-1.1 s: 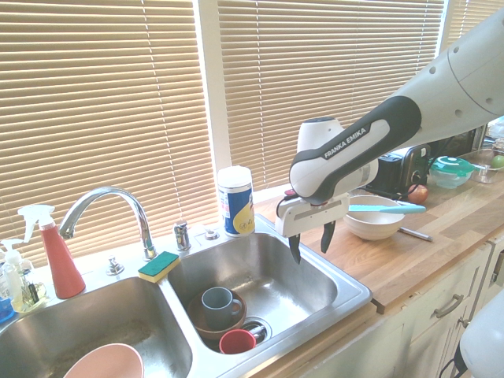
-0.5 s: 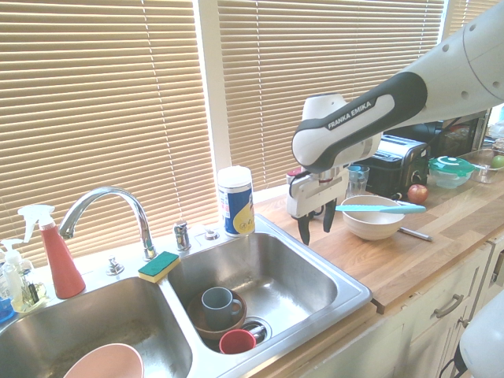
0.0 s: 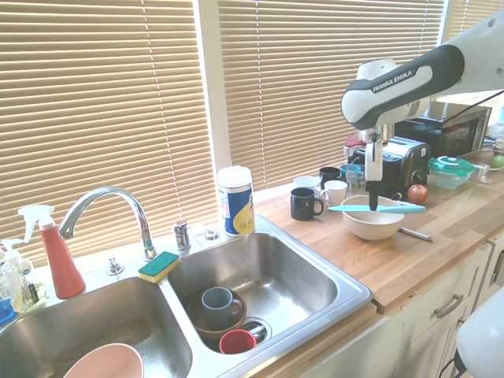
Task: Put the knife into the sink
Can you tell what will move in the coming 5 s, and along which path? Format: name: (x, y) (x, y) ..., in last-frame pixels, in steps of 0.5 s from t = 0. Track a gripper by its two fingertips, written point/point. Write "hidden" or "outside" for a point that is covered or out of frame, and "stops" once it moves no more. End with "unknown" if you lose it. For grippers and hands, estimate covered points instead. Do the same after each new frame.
light blue knife: (380, 209) (380, 209) (380, 209) (380, 209) (380, 209) (379, 209) (376, 204) (370, 179) (330, 186) (298, 228) (265, 270)
robot gripper: (373, 211)/(373, 199) (397, 209)/(394, 197) (393, 218)/(391, 206) (388, 219)/(387, 207) (388, 220)/(387, 209) (389, 218)/(389, 211) (385, 212)/(386, 206) (377, 186)/(378, 179) (333, 195)/(339, 188) (299, 238)/(308, 232) (265, 281)/(276, 276)

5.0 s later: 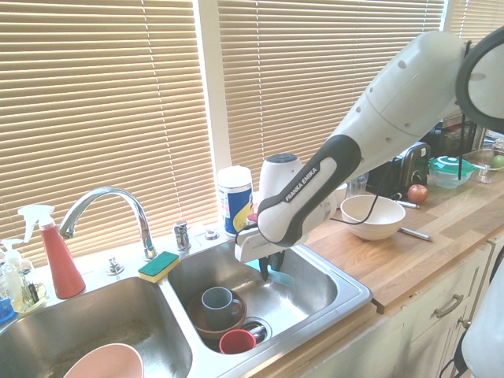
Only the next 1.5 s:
light blue knife: (265, 270) (266, 289) (270, 308) (275, 316)
robot gripper: (265, 281)/(276, 276) (268, 301)/(278, 294) (273, 320)/(282, 313) (279, 331)/(287, 325)

